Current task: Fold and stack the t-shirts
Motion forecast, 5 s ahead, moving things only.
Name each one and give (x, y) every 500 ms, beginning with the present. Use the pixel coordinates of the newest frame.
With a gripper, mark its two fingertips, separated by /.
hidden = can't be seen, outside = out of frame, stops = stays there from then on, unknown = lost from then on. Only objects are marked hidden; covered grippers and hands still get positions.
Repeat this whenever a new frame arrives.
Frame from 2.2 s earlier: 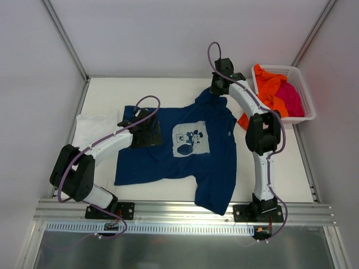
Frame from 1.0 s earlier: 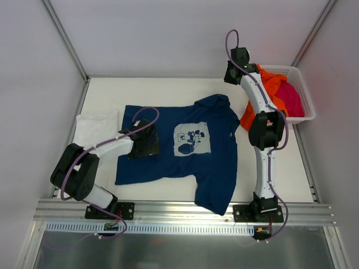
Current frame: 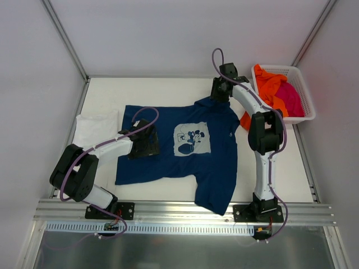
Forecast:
robot's right gripper: (211, 100)/(218, 101) (208, 99)/(214, 100) (210, 106)/(217, 106) (213, 104)/(213, 104) (209, 103)/(217, 104) (212, 106)/(212, 106) (212, 100)/(212, 100) (209, 86)/(209, 86) (211, 80)/(211, 80) (200, 71)/(213, 79) (209, 77)/(223, 80)

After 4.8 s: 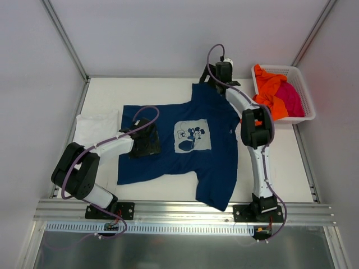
navy blue t-shirt with cartoon print: (186, 143) (186, 143) (186, 143) (186, 144) (185, 147) (186, 153) stops
robot's left gripper: (139, 156)/(157, 153) (144, 148)/(163, 145) (146, 147)/(164, 144) (145, 149)/(163, 146) (139, 146)/(157, 143) (129, 138)/(147, 132) (132, 134)/(150, 129) (133, 127)/(150, 122) (128, 125)/(145, 119) (122, 112)/(138, 103) (128, 110)/(142, 101)
robot's right gripper: (201, 79)/(215, 84) (220, 104)/(220, 104) (213, 154)/(214, 154) (216, 167)/(216, 167) (214, 173)/(214, 173) (214, 187)/(223, 187) (216, 177)/(237, 179) (211, 174)/(231, 176) (215, 147)/(234, 152) (214, 113)/(230, 118) (221, 98)/(237, 103)

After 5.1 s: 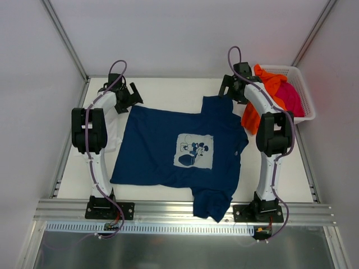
robot's left gripper: (128, 110)/(142, 102) (128, 108)/(143, 100) (132, 107)/(146, 99) (134, 107)/(144, 102) (135, 106)/(138, 104) (135, 106)/(137, 105) (135, 104)/(137, 103) (135, 103)/(135, 103) (132, 104)/(133, 104) (131, 95)/(131, 95) (129, 95)/(129, 95)
robot's right gripper: (222, 98)/(238, 103) (221, 108)/(237, 112) (225, 110)/(235, 113) (227, 111)/(231, 113) (226, 112)/(228, 112) (225, 111)/(226, 112) (222, 111)/(224, 112) (221, 112)/(222, 112) (222, 113)/(222, 113) (226, 98)/(226, 98) (228, 103)/(228, 103)

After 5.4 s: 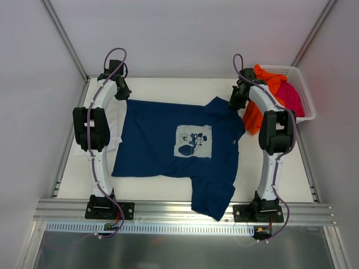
navy blue t-shirt with cartoon print: (183, 147) (183, 150) (182, 155) (182, 157) (182, 157) (182, 157) (182, 157) (182, 156) (183, 151) (185, 147) (186, 143)
robot's left gripper: (126, 98)/(126, 98) (123, 107)/(124, 107) (121, 117)/(121, 117) (120, 123)/(120, 123) (109, 131)/(126, 122) (119, 118)/(138, 111) (137, 124)/(137, 124) (139, 126)/(139, 126) (136, 126)/(136, 126) (135, 122)/(136, 122) (136, 120)/(136, 120)
robot's right gripper: (229, 110)/(229, 110) (227, 114)/(227, 114) (229, 132)/(229, 132) (232, 140)/(232, 140) (220, 150)/(238, 152) (217, 130)/(237, 131) (220, 137)/(220, 137) (218, 133)/(218, 133) (216, 129)/(216, 129) (217, 119)/(217, 119) (221, 115)/(221, 115)

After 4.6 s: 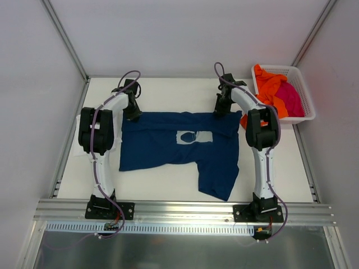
robot's left gripper: (136, 121)/(136, 121) (135, 120)/(136, 120) (121, 109)/(139, 102) (120, 128)/(140, 122) (122, 149)/(142, 143) (121, 161)/(141, 156) (117, 166)/(137, 161) (118, 169)/(137, 164) (119, 169)/(138, 165) (128, 168)/(130, 167) (129, 166)/(131, 165)
robot's right gripper: (217, 118)/(217, 118) (221, 115)/(221, 115) (207, 105)/(219, 110) (205, 110)/(222, 111) (212, 157)/(232, 155) (222, 166)/(242, 166) (222, 169)/(241, 169) (225, 171)/(245, 173) (221, 169)/(235, 171) (225, 169)/(226, 169) (231, 169)/(231, 169)

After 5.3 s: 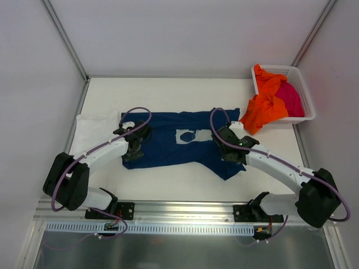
navy blue t-shirt with cartoon print: (184, 140) (182, 139) (181, 138) (181, 138) (181, 138) (181, 138) (181, 138) (181, 139) (181, 137) (181, 133) (181, 129)
robot's left gripper: (130, 158)/(134, 158) (131, 152)/(135, 151) (116, 169)/(136, 165) (117, 176)/(136, 170) (117, 177)/(135, 170) (116, 174)/(134, 166) (119, 174)/(135, 165) (128, 168)/(129, 167) (131, 156)/(132, 156) (132, 143)/(133, 142) (131, 128)/(132, 127)
robot's right gripper: (229, 156)/(229, 156) (230, 144)/(230, 144) (229, 147)/(229, 147) (229, 147)/(229, 147) (229, 147)/(229, 147) (229, 149)/(229, 149) (229, 150)/(229, 150) (229, 150)/(229, 150) (228, 149)/(228, 149) (232, 133)/(232, 133) (232, 123)/(232, 123)

